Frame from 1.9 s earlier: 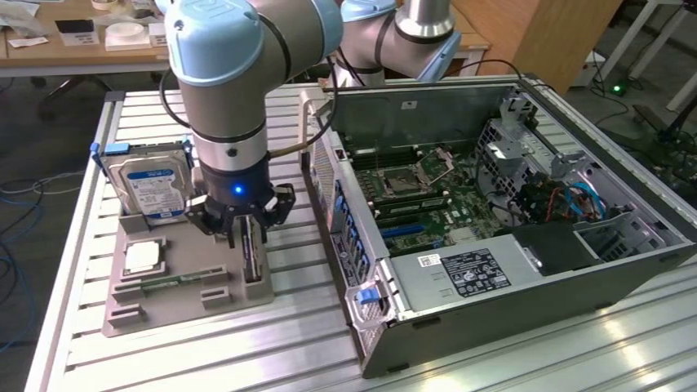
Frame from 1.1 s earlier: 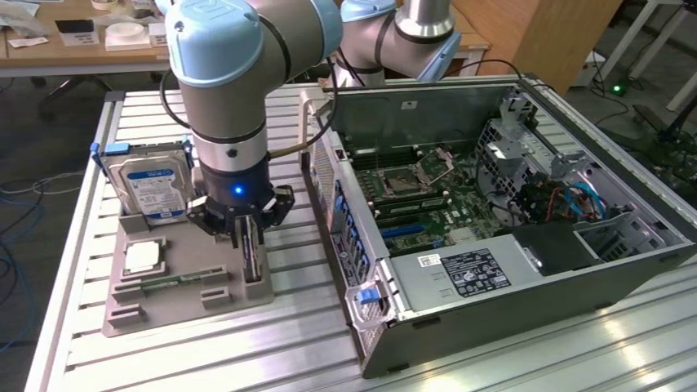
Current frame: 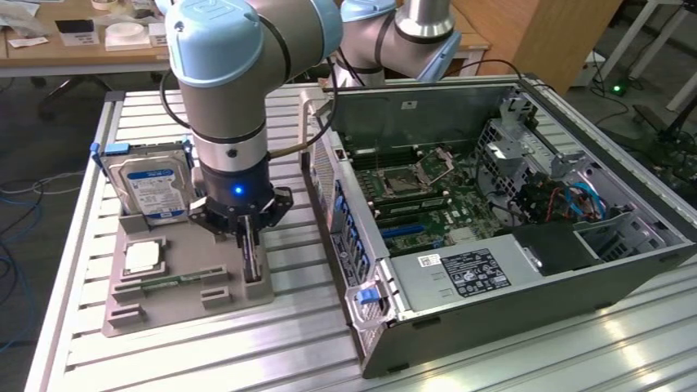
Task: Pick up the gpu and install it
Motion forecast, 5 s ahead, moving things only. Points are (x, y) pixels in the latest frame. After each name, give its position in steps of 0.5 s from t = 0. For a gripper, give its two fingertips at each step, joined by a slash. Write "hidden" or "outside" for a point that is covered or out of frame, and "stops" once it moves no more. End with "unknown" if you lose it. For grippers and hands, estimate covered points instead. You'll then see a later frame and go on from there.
graphics card: (248, 241) (248, 241) (248, 239) (248, 236) (246, 230) (245, 223) (244, 217) (243, 211) (242, 205) (241, 197) (240, 189)
gripper: (254, 242)/(241, 244) (254, 242)/(241, 244) (254, 242)/(241, 244) (253, 238)/(240, 240) (252, 232)/(239, 233) (251, 225)/(238, 227) (251, 219)/(237, 221) (250, 215)/(236, 216) (249, 209)/(235, 210) (248, 202)/(234, 204) (247, 194)/(233, 196)

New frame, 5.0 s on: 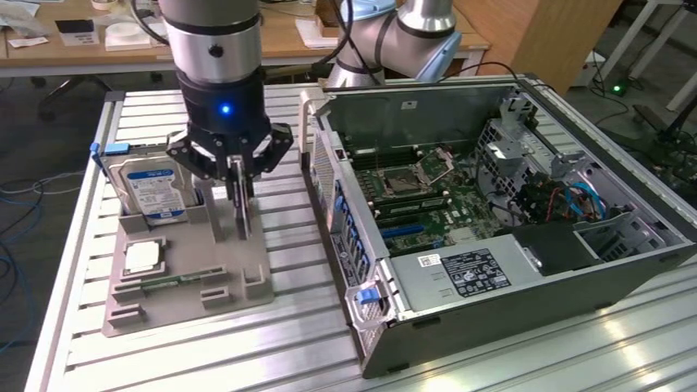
graphics card: (240, 189) (238, 181) (237, 172) (236, 163) (234, 154) (232, 144) (231, 134) (230, 131) (229, 126) (229, 120) (229, 119)
gripper: (247, 194)/(233, 196) (246, 187)/(231, 188) (245, 178)/(230, 180) (244, 170)/(228, 171) (243, 160)/(227, 162) (242, 150)/(225, 152) (240, 141)/(223, 142) (240, 137)/(223, 139) (239, 133)/(222, 135) (238, 128)/(221, 130) (238, 127)/(221, 128)

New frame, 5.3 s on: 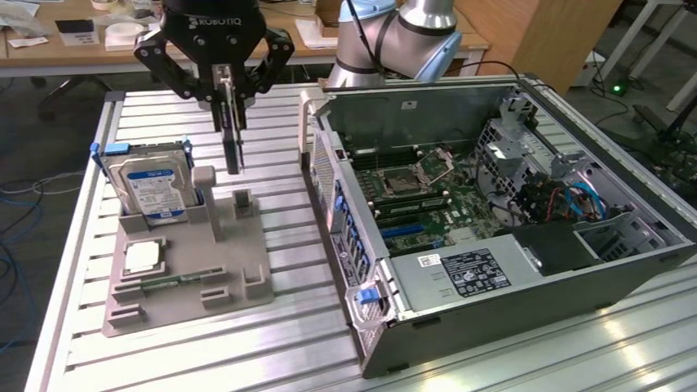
graphics card: (229, 119) (238, 118) (248, 117) (259, 116) (271, 115) (283, 114) (295, 114) (307, 113) (319, 113) (332, 112) (344, 112)
gripper: (239, 127)/(221, 128) (246, 126)/(228, 128) (255, 125)/(238, 127) (265, 125)/(248, 126) (275, 124)/(258, 125) (285, 123)/(269, 124) (297, 122)/(280, 123) (308, 121)/(292, 122) (319, 120)/(304, 121) (330, 119)/(315, 120) (341, 118)/(326, 119)

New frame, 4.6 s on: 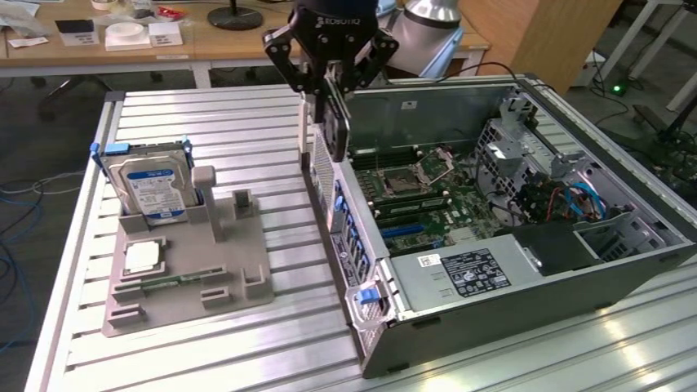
graphics card: (334, 112) (346, 111) (357, 111) (369, 110) (381, 109) (392, 108) (403, 108) (413, 107) (422, 106) (449, 105) (467, 104)
gripper: (333, 119)/(317, 120) (343, 118)/(328, 119) (354, 117)/(340, 118) (366, 116)/(351, 117) (377, 115)/(362, 116) (387, 114)/(373, 115) (398, 113)/(384, 114) (407, 113)/(394, 114) (416, 112)/(402, 113) (435, 110)/(422, 111) (459, 108)/(447, 109)

